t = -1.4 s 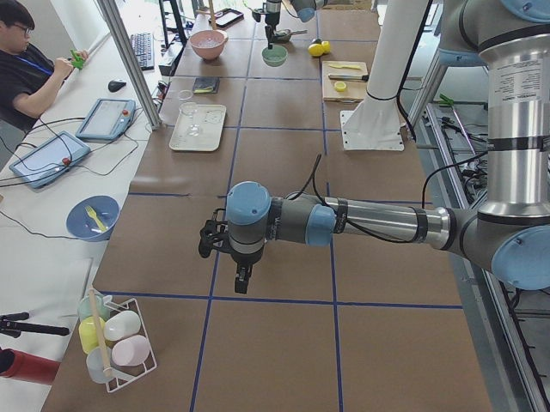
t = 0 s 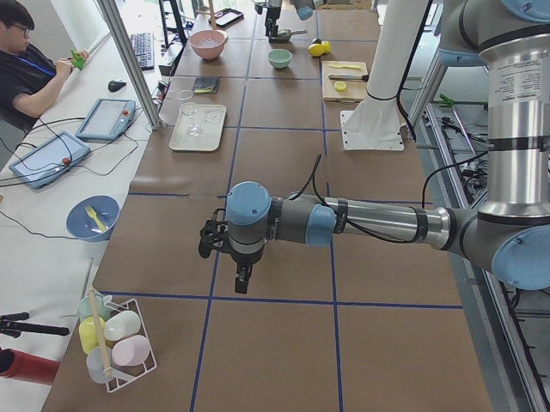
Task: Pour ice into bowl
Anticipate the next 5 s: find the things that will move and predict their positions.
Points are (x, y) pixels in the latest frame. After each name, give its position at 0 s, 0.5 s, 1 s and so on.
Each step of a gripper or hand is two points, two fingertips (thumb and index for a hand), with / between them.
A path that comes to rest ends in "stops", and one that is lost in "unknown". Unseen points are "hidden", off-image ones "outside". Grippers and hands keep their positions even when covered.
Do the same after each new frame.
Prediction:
hand on the right: (79, 54)/(85, 57) (79, 55)/(85, 57) (79, 55)/(85, 58) (79, 55)/(85, 58) (78, 54)/(84, 57) (73, 54)/(80, 57) (67, 55)/(73, 59) (63, 56)/(69, 59) stops
robot's right gripper: (271, 44)/(267, 38) (268, 15)/(265, 7) (278, 7)/outside (280, 7)/outside (279, 7)/outside (282, 8)/(282, 1) stops

